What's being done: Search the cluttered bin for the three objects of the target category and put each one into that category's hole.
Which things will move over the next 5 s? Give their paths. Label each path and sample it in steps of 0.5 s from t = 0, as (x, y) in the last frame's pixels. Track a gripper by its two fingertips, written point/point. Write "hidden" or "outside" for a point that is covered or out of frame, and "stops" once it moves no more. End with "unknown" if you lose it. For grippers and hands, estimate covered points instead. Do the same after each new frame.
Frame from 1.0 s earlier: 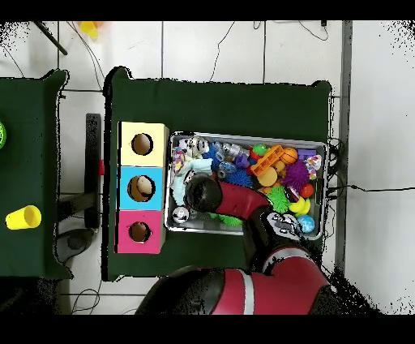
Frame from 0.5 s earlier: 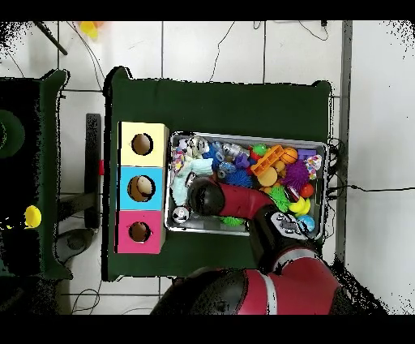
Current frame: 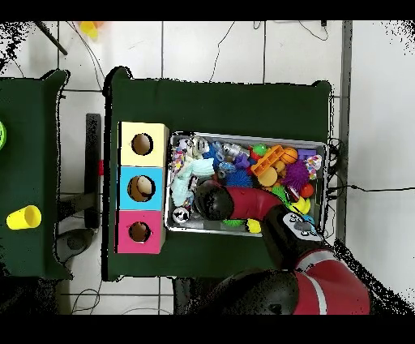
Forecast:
light blue cloth with polka-dot lining: (191, 179) (193, 179) (200, 182) (203, 184) (204, 186) (221, 204) (227, 214) (226, 211) (223, 203) stops
cream cloth: (189, 166) (190, 167) (193, 169) (193, 170) (194, 171) (196, 175) stops
clear plastic bottle with blue label: (195, 203) (196, 204) (202, 206) (204, 208) (200, 211) (199, 218) (196, 216) (195, 213) stops
gripper: (195, 178)/(206, 181) (198, 179)/(209, 181) (215, 186)/(215, 186) (218, 188)/(218, 188) (219, 196)/(219, 196) (236, 230)/(236, 230) (242, 233)/(242, 233) (236, 233)/(237, 233) (230, 226)/(242, 228) (232, 219)/(245, 221) (249, 211)/(261, 213)

